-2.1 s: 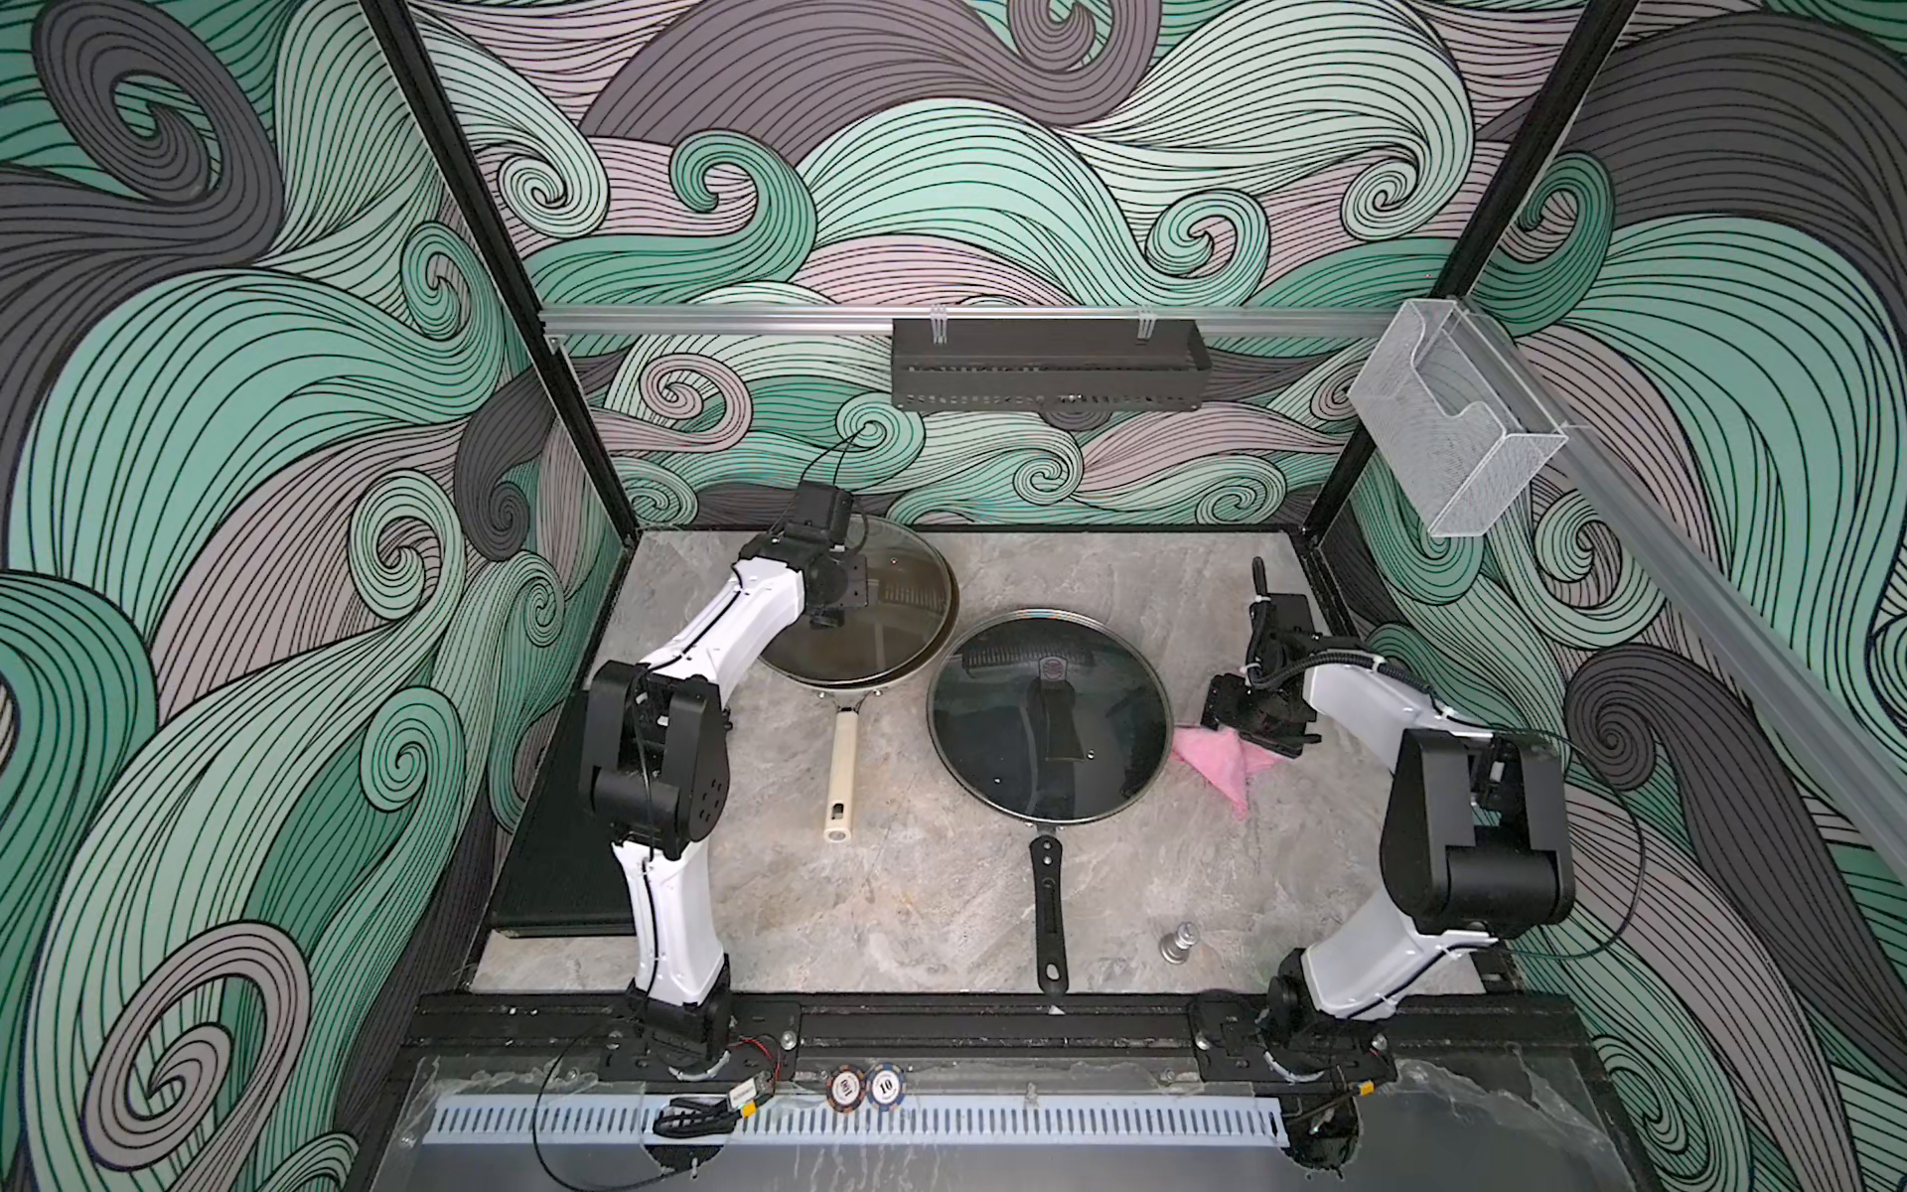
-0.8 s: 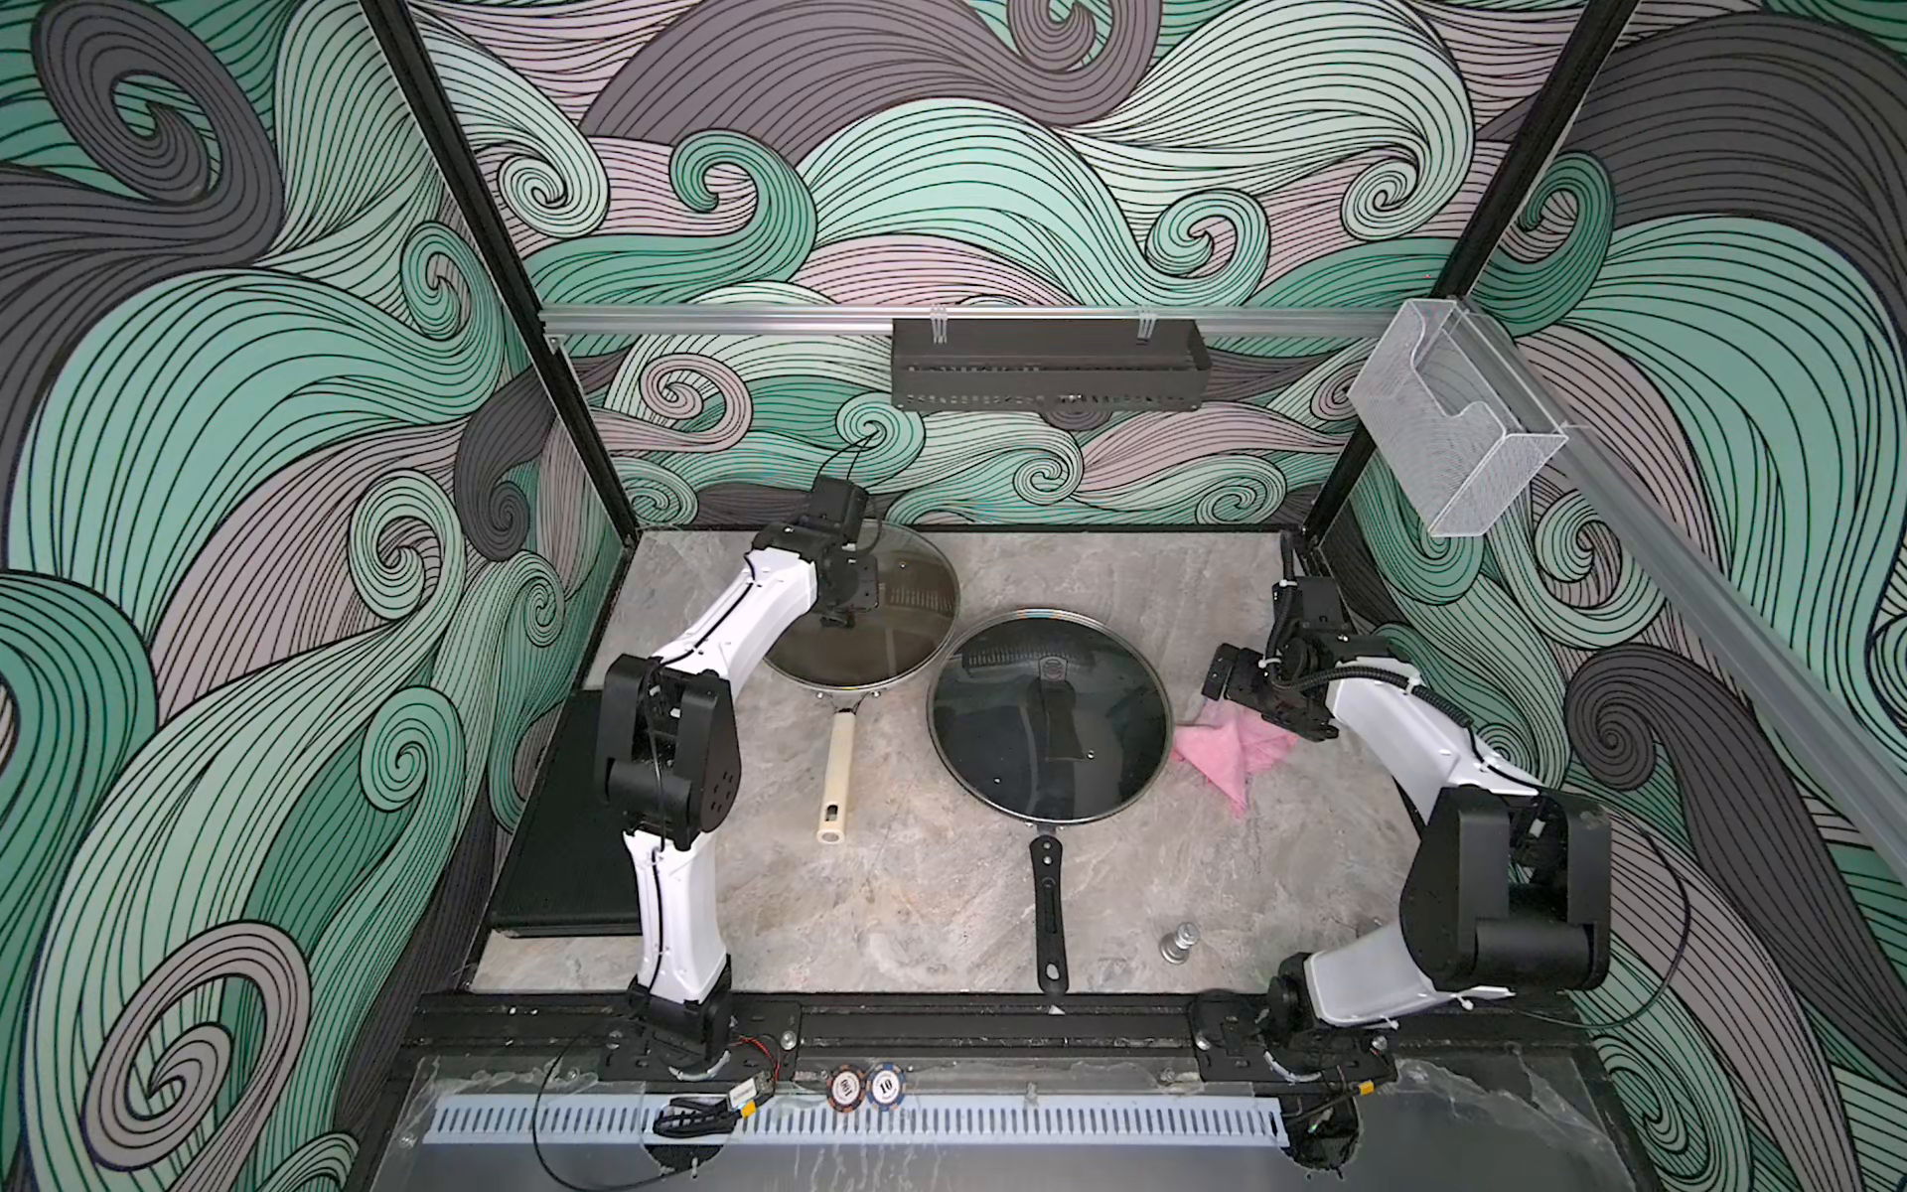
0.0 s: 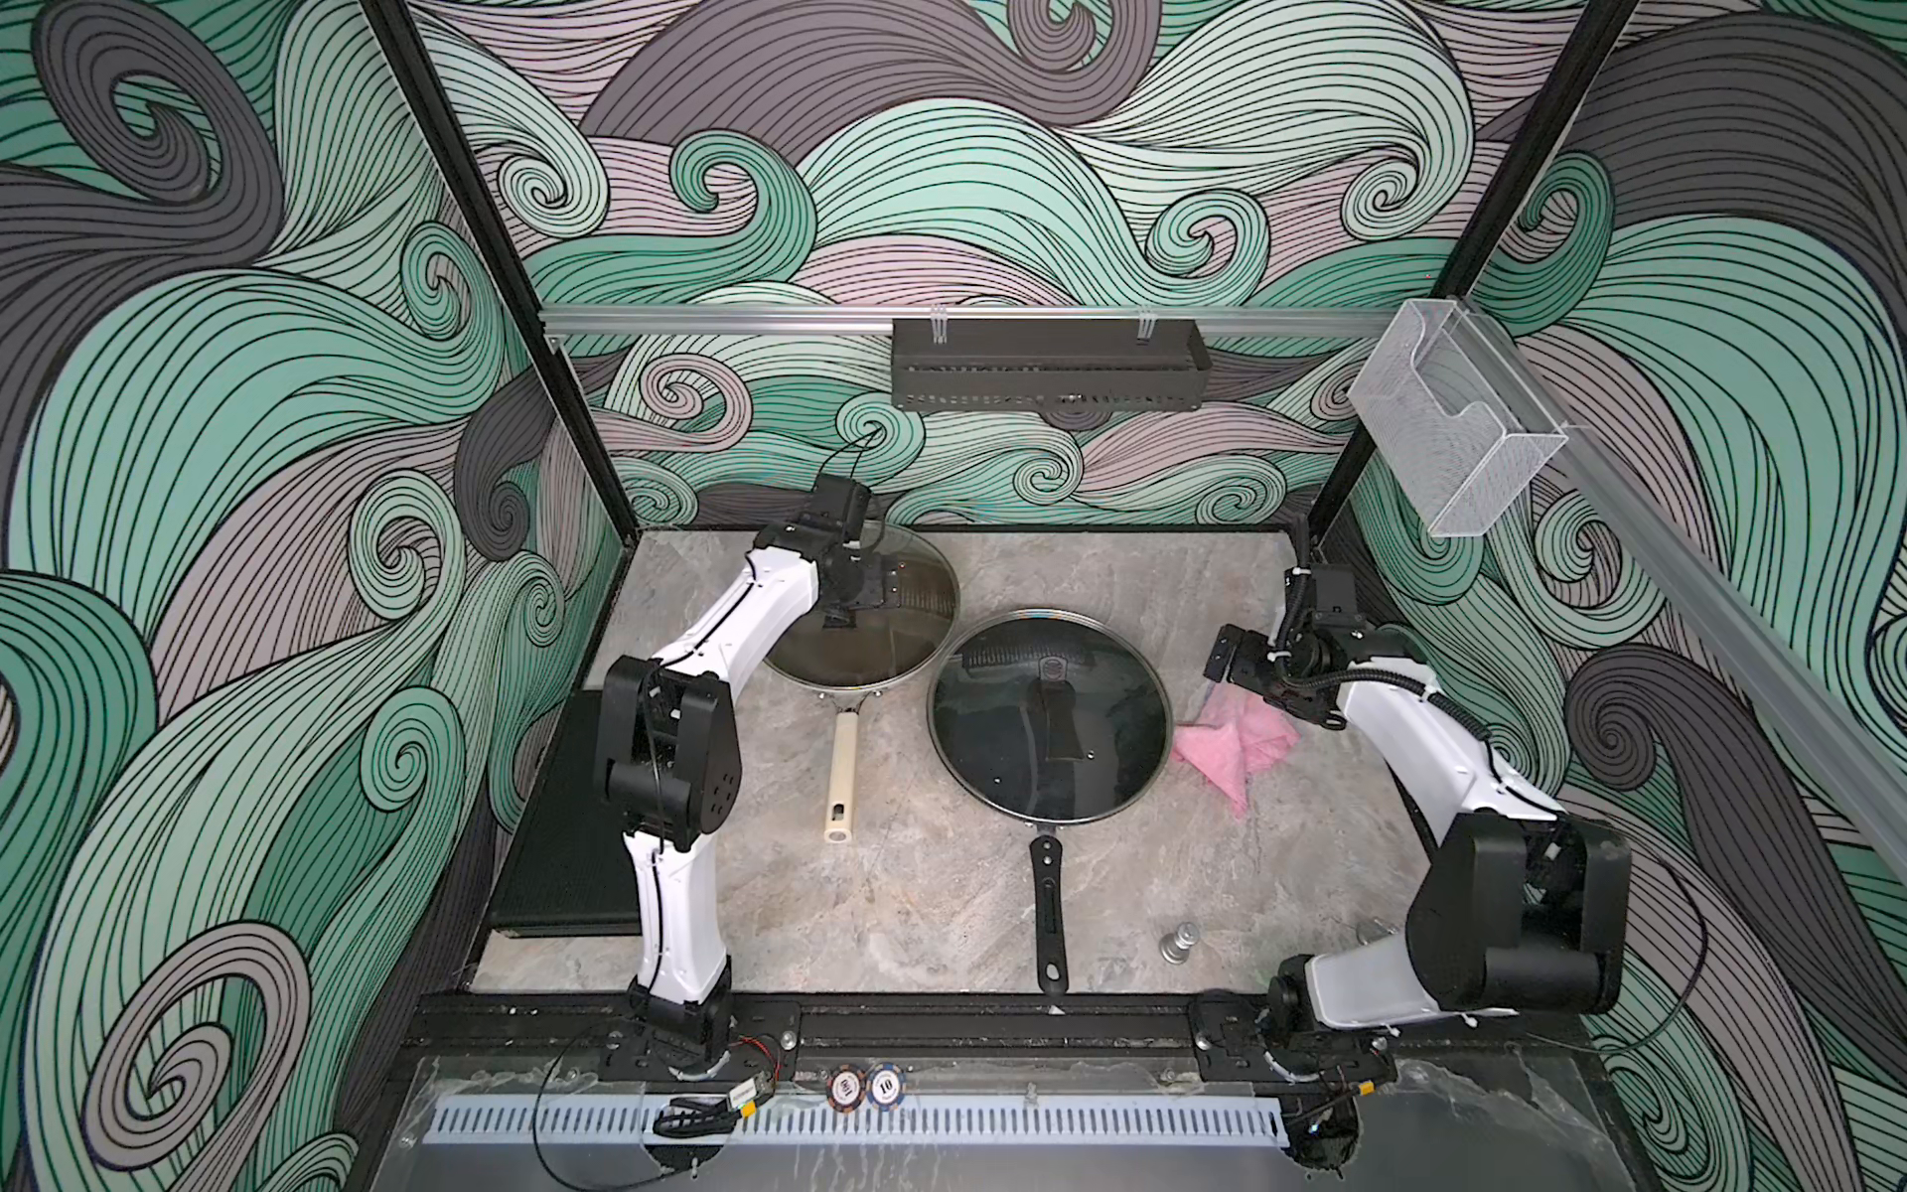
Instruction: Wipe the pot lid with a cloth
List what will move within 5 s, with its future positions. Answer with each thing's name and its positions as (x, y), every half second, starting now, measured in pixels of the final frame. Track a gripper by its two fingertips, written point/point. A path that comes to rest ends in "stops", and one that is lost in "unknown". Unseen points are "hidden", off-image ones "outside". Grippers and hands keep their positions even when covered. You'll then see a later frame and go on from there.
glass pot lid: (1049, 715) (1049, 715) (1049, 715) (1049, 715) (1049, 715) (1052, 715) (1052, 712) (1064, 629) (1054, 582) (1053, 548) (1054, 519)
pink cloth: (1234, 745) (1234, 739) (1232, 743) (1229, 748) (1228, 752) (1228, 757) (1228, 757) (1228, 748) (1223, 750) (1192, 660) (1155, 546)
robot's left gripper: (828, 593)/(890, 591) (823, 496)/(901, 494) (966, 577)/(1046, 589) (1008, 710)/(1083, 722) (1038, 713)/(1076, 718) (1040, 718)/(1063, 721) (1040, 709)/(1063, 713) (1041, 632)/(1065, 633) (1020, 574)/(1043, 573) (1007, 556)/(1026, 549) (985, 518)/(997, 510)
robot's right gripper: (1215, 667)/(1283, 696) (1225, 652)/(1295, 682) (1218, 654)/(1285, 684) (1215, 685)/(1282, 717) (1218, 699)/(1287, 732) (1221, 712)/(1292, 745) (1221, 719)/(1291, 752) (1234, 714)/(1296, 748) (1220, 728)/(1251, 747) (1272, 645)/(1272, 645) (1203, 488)/(1203, 488)

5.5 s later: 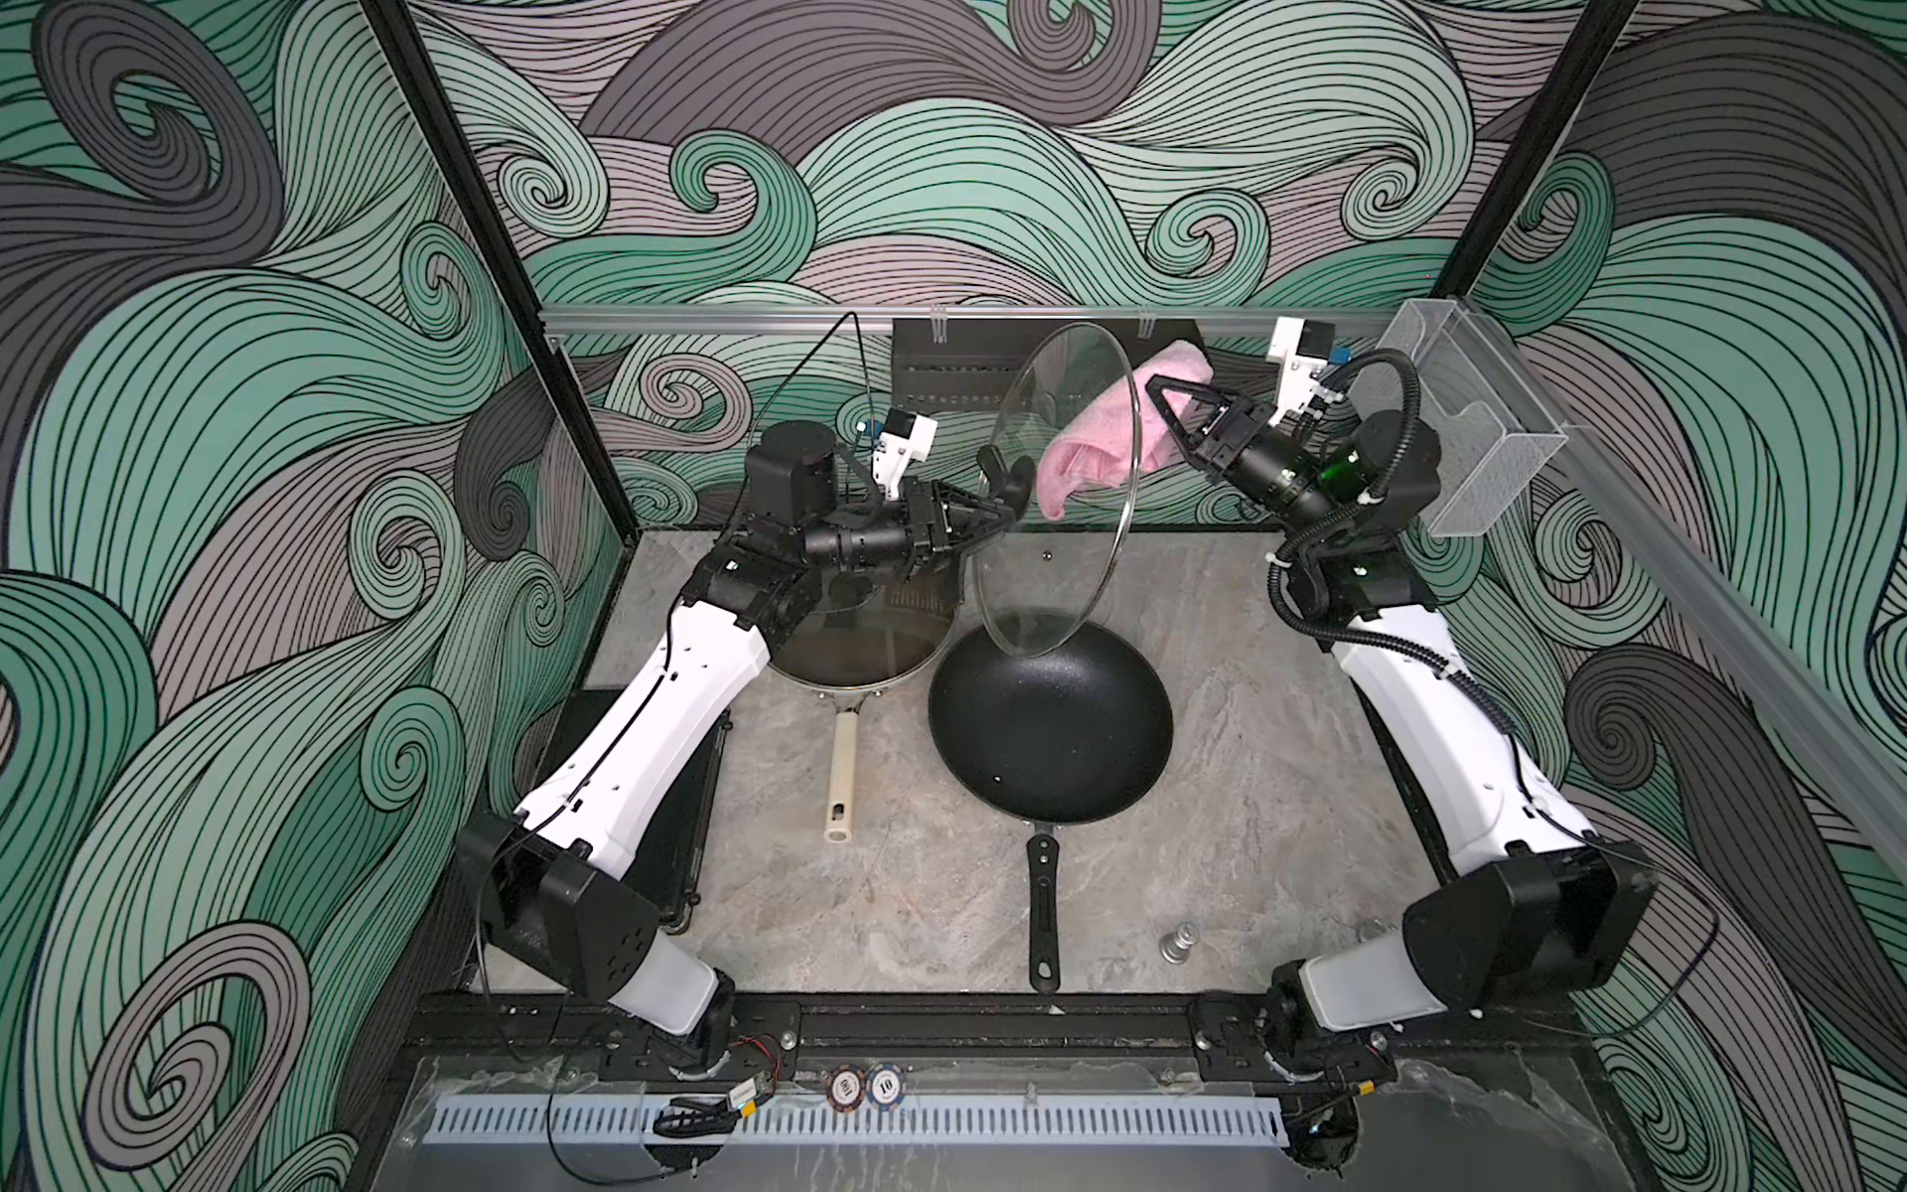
glass pot lid: (1055, 489) (1059, 466) (1063, 443) (1067, 420) (1103, 408) (1113, 446) (1105, 451) (1104, 425) (1106, 391) (1104, 355) (1180, 358)
pink cloth: (1117, 432) (1098, 456) (1080, 480) (1061, 504) (1075, 509) (1049, 468) (1058, 538) (1088, 477) (1128, 428) (1187, 347) (1206, 299)
robot's left gripper: (1004, 529)/(1013, 519) (1010, 538)/(1020, 529) (995, 519)/(1004, 508) (1014, 466)/(1020, 455) (1058, 453)/(1061, 440) (1073, 465)/(1073, 464) (1069, 479)/(1070, 477) (1063, 433)/(1063, 430) (1054, 391)/(1052, 388) (1047, 387)/(1045, 384) (1122, 395)/(1120, 392)
robot's right gripper: (1156, 389)/(1156, 389) (1109, 382)/(1109, 383) (1118, 416)/(1118, 416) (1083, 472)/(1083, 472) (1065, 461)/(1065, 462) (1068, 447)/(1068, 447) (1080, 492)/(1080, 492) (1109, 455)/(1109, 455) (1158, 410)/(1157, 410) (1230, 313)/(1230, 313) (1233, 267)/(1233, 267)

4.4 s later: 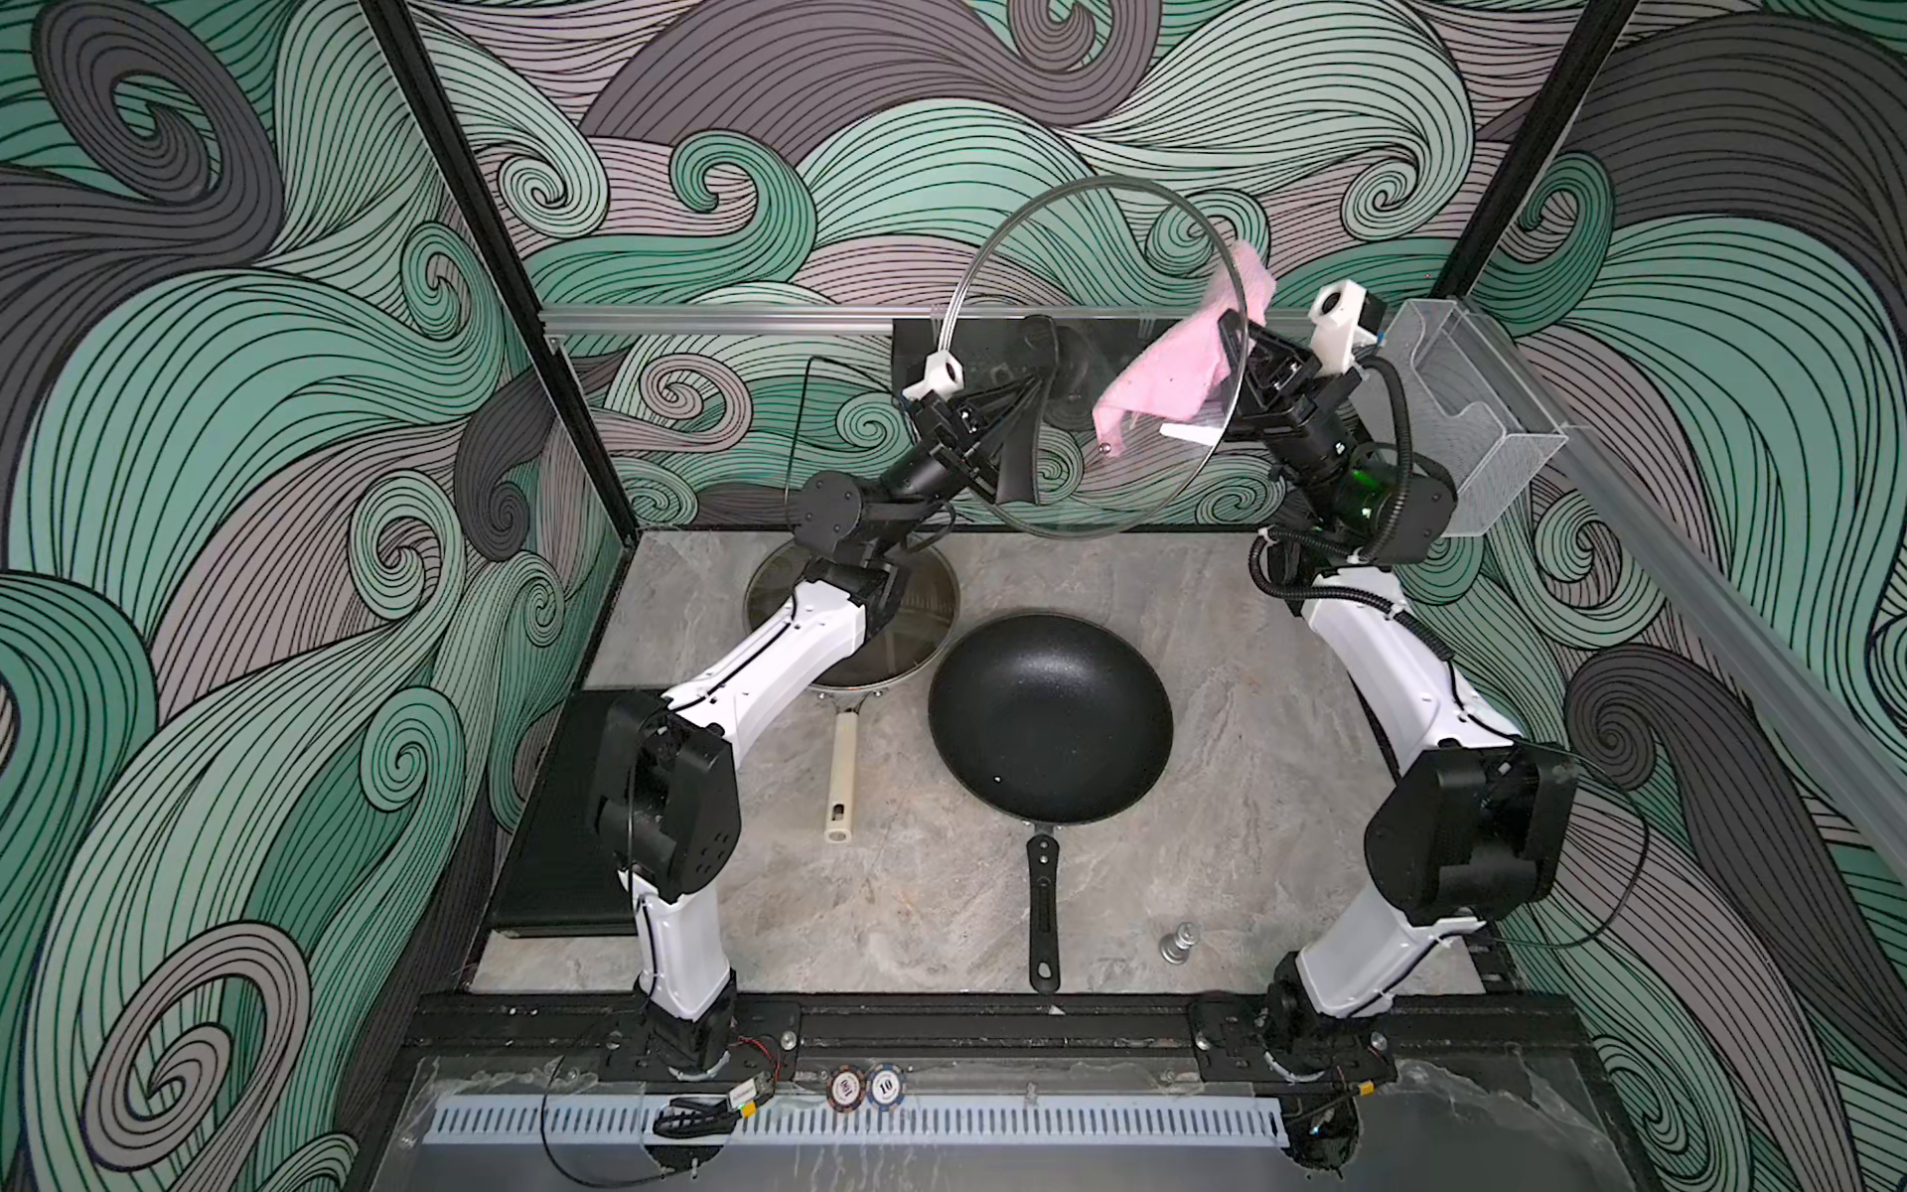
glass pot lid: (1093, 355) (1174, 361) (1219, 343) (1177, 275) (1123, 285) (1087, 374) (1039, 460) (1050, 522) (1072, 585) (1100, 625) (1109, 635)
pink cloth: (1183, 355) (1213, 301) (1165, 286) (1081, 391) (1103, 426) (1161, 463) (1180, 520) (1133, 582) (1141, 604) (1142, 565) (1121, 561)
robot's left gripper: (1042, 386)/(1040, 383) (1115, 398)/(1113, 395) (1153, 387)/(1150, 384) (1108, 316)/(1105, 313) (1078, 320)/(1075, 317) (1052, 398)/(1051, 395) (1030, 457)/(1030, 454) (1056, 532)/(1057, 529) (1073, 576)/(1074, 574) (1101, 630)/(1103, 628) (1104, 633)/(1105, 631)
robot's right gripper: (1226, 325)/(1226, 325) (1237, 270)/(1237, 270) (1185, 270)/(1185, 270) (1082, 370)/(1082, 370) (1152, 362)/(1152, 363) (1200, 431)/(1200, 431) (1202, 480)/(1202, 480) (1137, 522)/(1137, 522) (1133, 531)/(1133, 531) (1083, 530)/(1083, 530) (1052, 543)/(1052, 543)

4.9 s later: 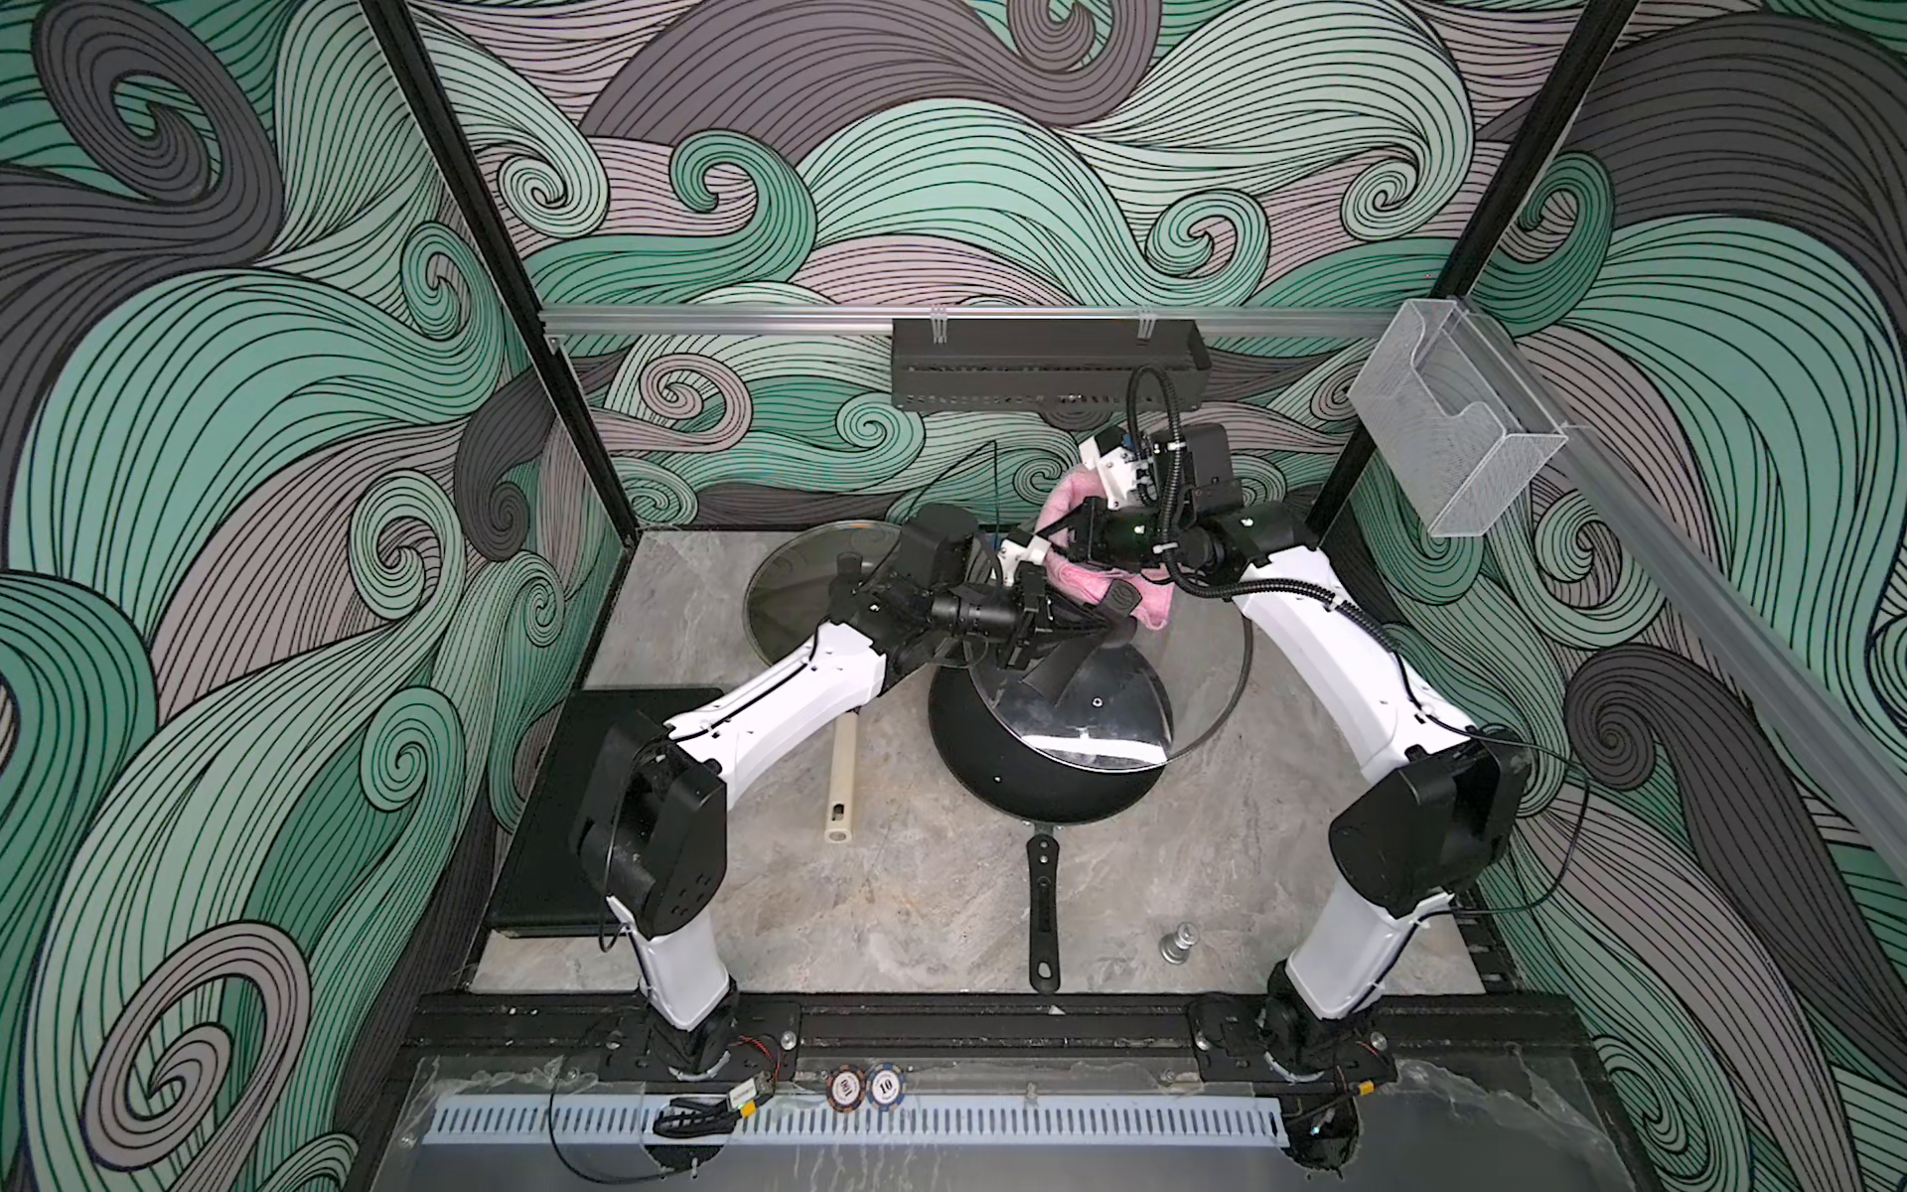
glass pot lid: (1111, 638) (1100, 623) (1073, 544) (1079, 524) (1080, 550) (1072, 578) (1074, 604) (1078, 633) (1077, 656) (1076, 678) (1063, 656)
pink cloth: (1102, 554) (1167, 579) (1156, 597) (1116, 620) (1139, 618) (1161, 606) (1159, 604) (1146, 604) (1125, 602) (1104, 599) (1119, 601)
robot's left gripper: (1105, 630)/(1107, 628) (1090, 618)/(1092, 616) (1079, 537)/(1080, 535) (1098, 517)/(1098, 514) (1099, 541)/(1099, 538) (1097, 576)/(1099, 574) (1087, 615)/(1089, 614) (1086, 643)/(1087, 642) (1083, 665)/(1084, 663) stops
robot's right gripper: (1044, 544)/(1044, 544) (1130, 533)/(1130, 533) (1127, 582)/(1127, 582) (1073, 600)/(1073, 600) (1129, 581)/(1129, 581) (1153, 539)/(1153, 539) (1131, 539)/(1131, 539) (1079, 544)/(1079, 544) (1035, 562)/(1035, 562) stops

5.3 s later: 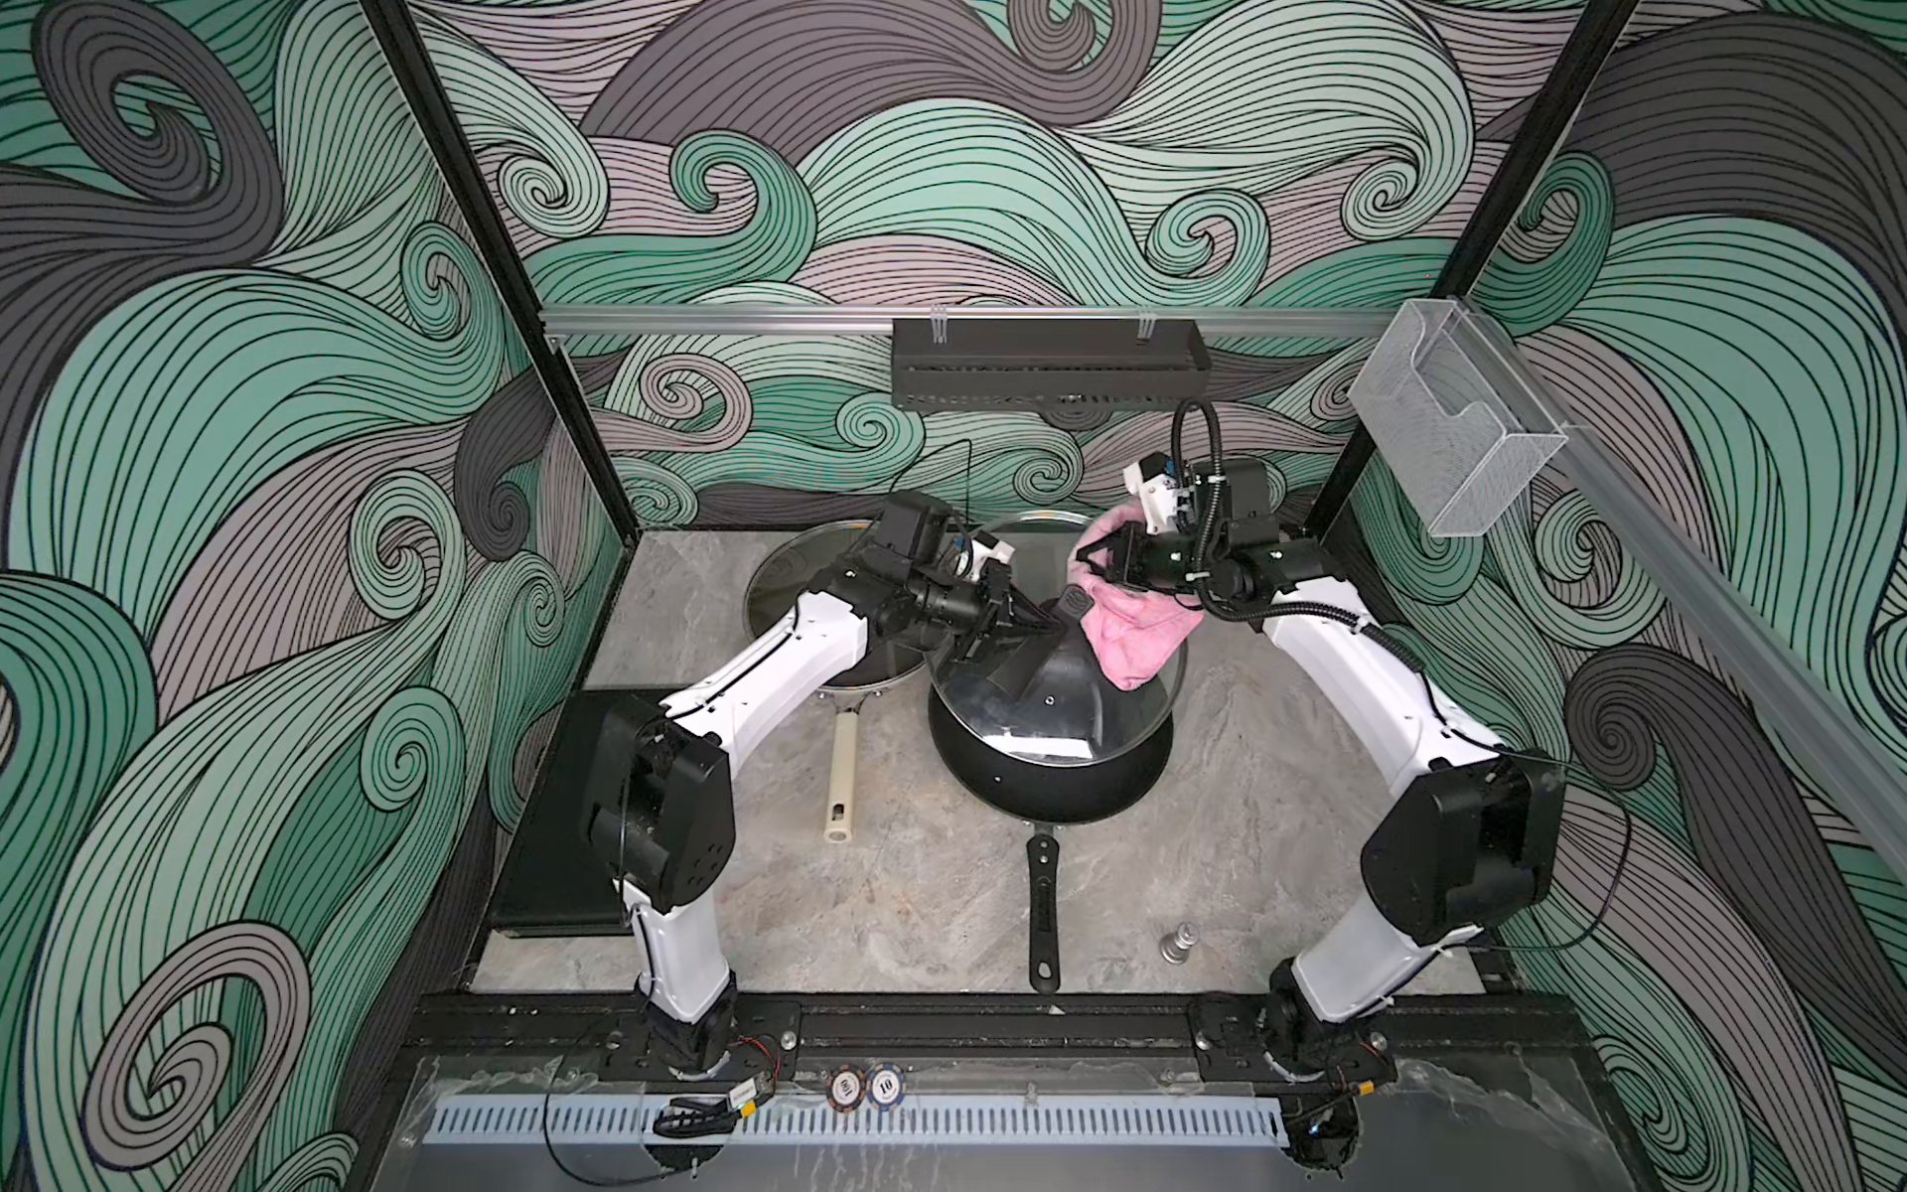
glass pot lid: (1055, 638) (1038, 613) (1051, 609) (1054, 602) (1032, 608) (1030, 623) (1063, 650) (1070, 694) (1062, 711) (1052, 703) (1047, 703)
pink cloth: (1132, 602) (1110, 666) (1095, 696) (1050, 703) (1056, 697) (1155, 672) (1250, 651) (1287, 701) (1278, 704) stops
robot's left gripper: (1058, 632)/(1060, 630) (1063, 601)/(1064, 599) (1072, 584)/(1072, 582) (1075, 566)/(1075, 563) (1059, 573)/(1059, 570) (1048, 604)/(1049, 601) (1094, 628)/(1095, 626) (1078, 686)/(1079, 683) stops
robot's right gripper: (1082, 560)/(1083, 561) (1086, 634)/(1086, 634) (1077, 673)/(1077, 673) (1033, 663)/(1033, 663) (1055, 661)/(1055, 661) (1163, 634)/(1163, 634) (1308, 600)/(1309, 600) (1322, 670)/(1322, 670) (1309, 665)/(1309, 665) stops

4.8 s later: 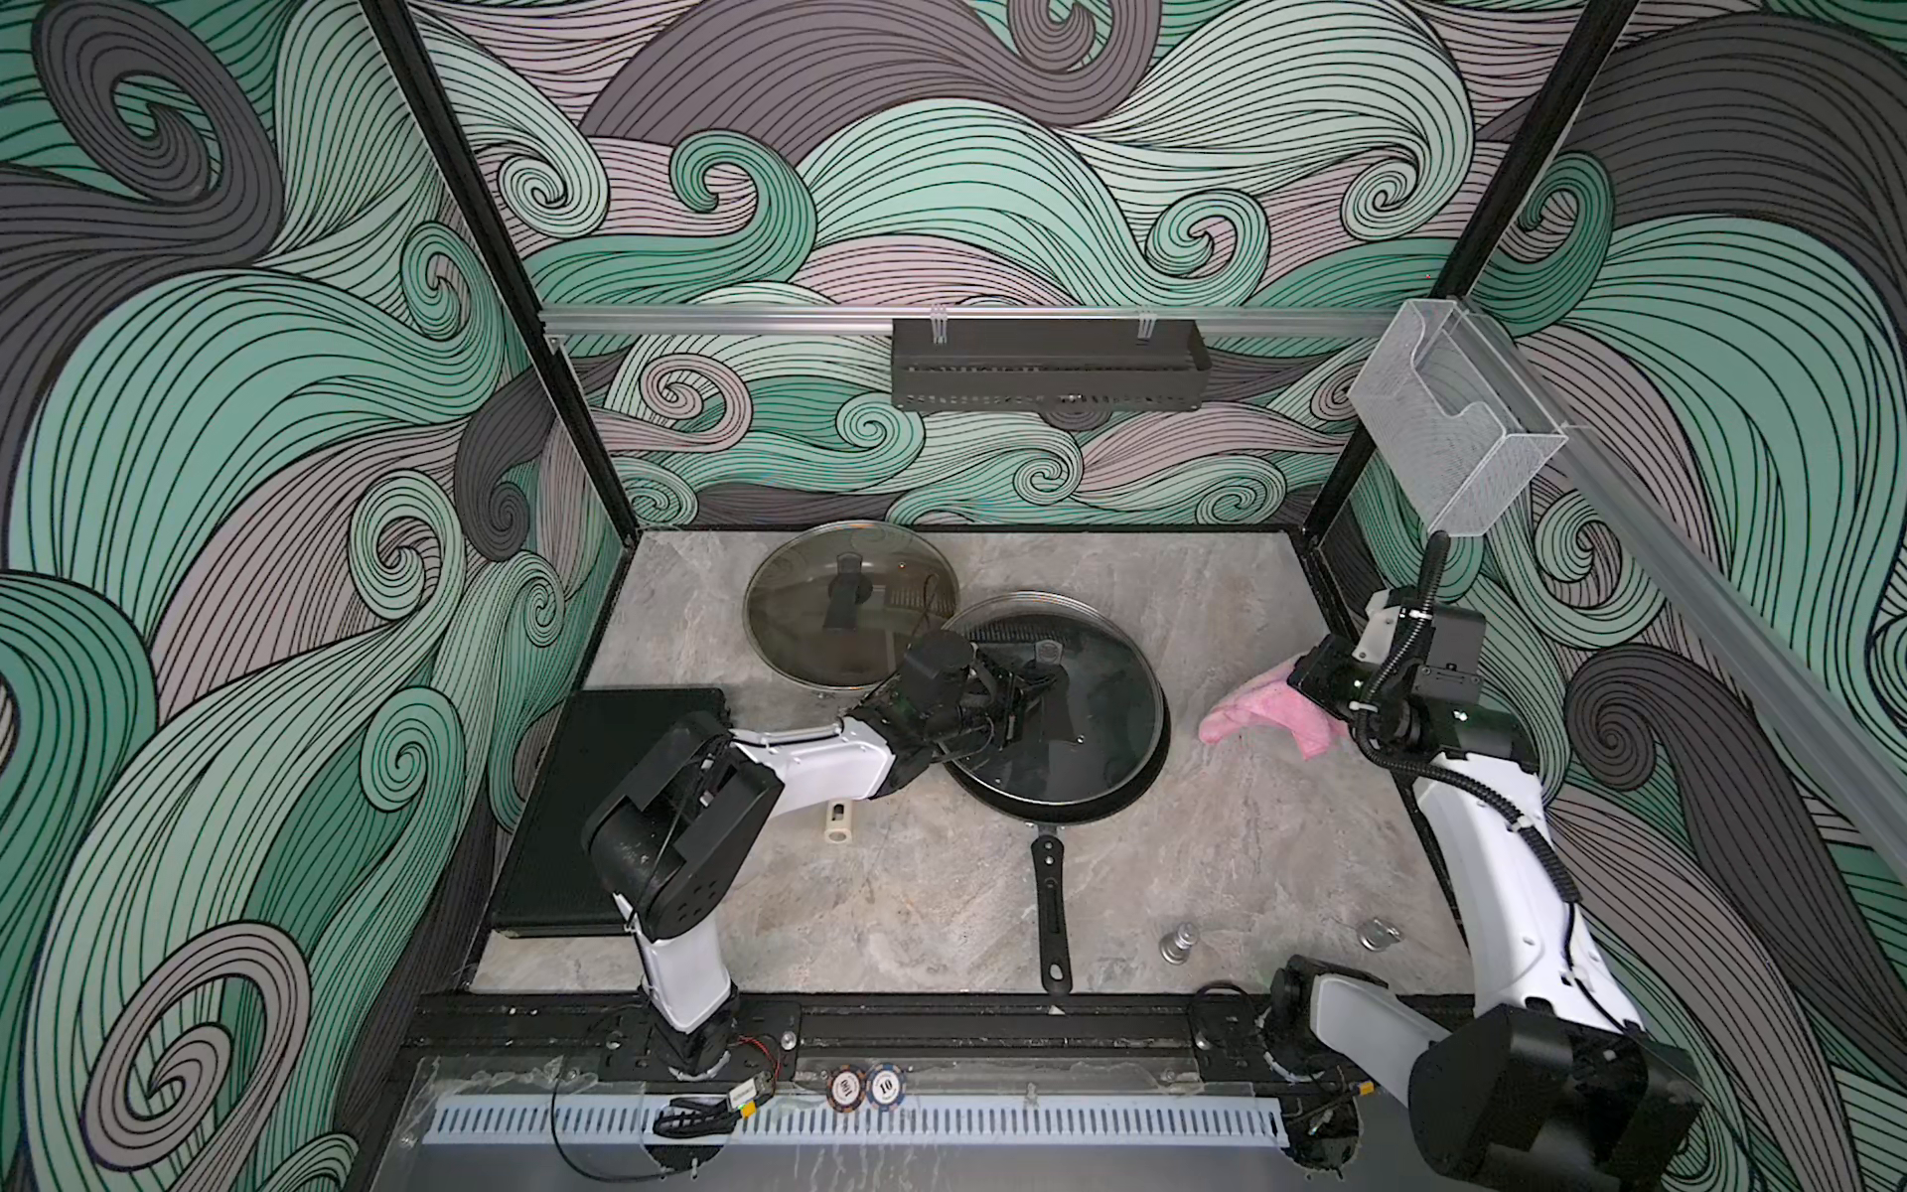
pink cloth: (1272, 709) (1272, 709) (1251, 766) stops
robot's left gripper: (1057, 681)/(1057, 679) (1058, 698)/(1058, 695) (1061, 697)/(1062, 691) (1065, 699)/(1075, 669) (1048, 695)/(1090, 657) (1037, 708)/(1098, 691) (1047, 718)/(1077, 715) (1055, 718)/(1076, 716) stops
robot's right gripper: (1304, 666)/(1304, 666) (1304, 668)/(1304, 668) (1275, 719)/(1276, 719) (1239, 727)/(1301, 770) (1263, 706)/(1331, 749) (1265, 699)/(1334, 741) stops

